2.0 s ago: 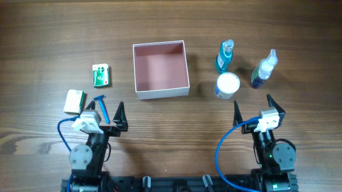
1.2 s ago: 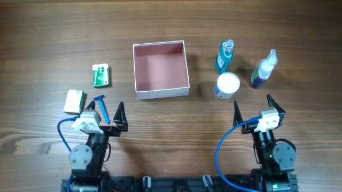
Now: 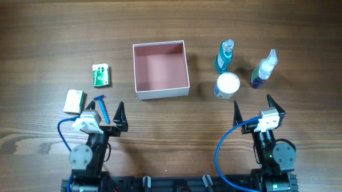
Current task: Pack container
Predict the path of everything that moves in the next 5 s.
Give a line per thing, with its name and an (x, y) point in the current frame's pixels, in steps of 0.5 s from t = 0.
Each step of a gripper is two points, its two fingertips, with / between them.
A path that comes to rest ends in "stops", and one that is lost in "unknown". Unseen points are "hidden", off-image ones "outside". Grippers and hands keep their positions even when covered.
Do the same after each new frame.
white box with pink interior: (161, 70) (161, 70) (161, 70) (161, 70) (161, 70) (161, 70) (164, 70) (170, 70) stops
robot's left gripper: (95, 101)/(121, 103) (97, 102)/(121, 102) (96, 101)/(121, 97) (99, 98)/(124, 91) (100, 98)/(125, 91) (100, 98)/(125, 91) (102, 98)/(127, 92) stops
robot's right gripper: (237, 101)/(266, 95) (236, 101)/(264, 96) (232, 80)/(260, 74) (231, 66)/(231, 66) (179, 56)/(180, 56) (177, 59)/(177, 58) (188, 64)/(188, 64) (191, 65)/(192, 65) (184, 61)/(204, 55) (227, 14)/(261, 13) (223, 34)/(250, 32)

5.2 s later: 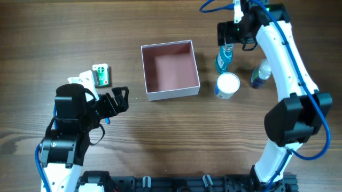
teal mouthwash bottle: (224, 57) (224, 57) (224, 57) (224, 57) (224, 57) (224, 57) (221, 50) (214, 34) (176, 45) (174, 55) (171, 58)
robot's right gripper: (220, 40)/(245, 38) (217, 50)/(240, 48) (217, 53)/(234, 52) (220, 52)/(231, 52) (222, 52)/(231, 52) (222, 52)/(231, 52) (224, 45)/(234, 45) (210, 29)/(221, 28) (176, 41)/(187, 40) (171, 51)/(180, 51) (168, 54)/(177, 53)

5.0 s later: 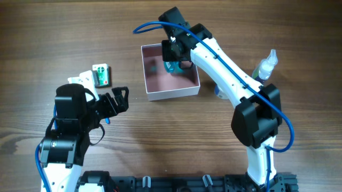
robot's right gripper: (168, 54)/(177, 53) (167, 54)/(176, 54) (163, 55)/(176, 54) (162, 55)/(176, 54) (161, 53)/(176, 50) (189, 48)/(189, 48) (190, 75)/(191, 75) (190, 83)/(190, 83) (188, 91)/(188, 91) (186, 80)/(189, 80) (262, 27)/(292, 39)

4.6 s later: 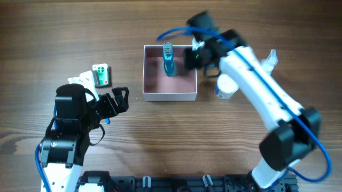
clear pump bottle with blue liquid: (264, 70) (264, 70) (264, 70) (264, 70) (264, 70) (264, 70) (264, 70) (264, 70) (262, 67) (247, 54) (214, 53)
robot's right gripper: (186, 72)/(195, 71) (271, 32)/(300, 46) (262, 55)/(289, 65) (255, 64)/(280, 73) (259, 66)/(275, 71) (259, 70)/(272, 74) (259, 67)/(272, 72) (261, 67)/(271, 71) (261, 67)/(271, 71) (238, 46)/(249, 47) (189, 43)/(201, 43)

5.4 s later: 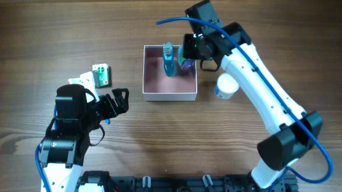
clear pump bottle with blue liquid: (188, 52) (186, 59) stops
white round jar with blue label: (227, 86) (227, 86) (227, 86) (227, 86) (227, 86) (227, 86) (227, 86) (228, 87) (229, 81) (230, 74) (206, 63)
robot's right gripper: (187, 49)/(198, 50) (184, 59)/(194, 59) (180, 56)/(195, 58) (180, 57)/(200, 59) (232, 44)/(259, 56) (218, 74)/(242, 82) (218, 85)/(242, 93) (218, 87)/(240, 94) (220, 87)/(237, 93) (220, 81)/(238, 86) (197, 61)/(219, 60)

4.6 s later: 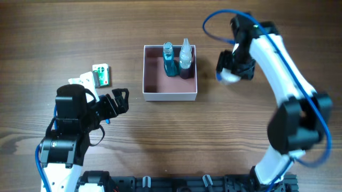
white round jar with blue label: (230, 73) (200, 60) (185, 69) (185, 73) (185, 77) (184, 79) stops
robot's left gripper: (102, 98)/(127, 91) (102, 98)/(127, 91) (102, 98)/(127, 91) (102, 98)/(127, 91) (102, 98)/(127, 91) (102, 98)/(127, 91) (102, 98)/(127, 91) (102, 98)/(127, 92) (90, 84)/(116, 73) (85, 73)/(108, 61) (92, 81)/(114, 74)
robot's right gripper: (220, 72)/(239, 77) (191, 65)/(212, 62) (177, 74)/(197, 70) (177, 81)/(196, 77) (177, 84)/(196, 80) (176, 84)/(197, 79) (175, 84)/(198, 79) (186, 63)/(214, 62) (253, 51)/(280, 65) (269, 55)/(297, 70) (268, 56)/(295, 70)

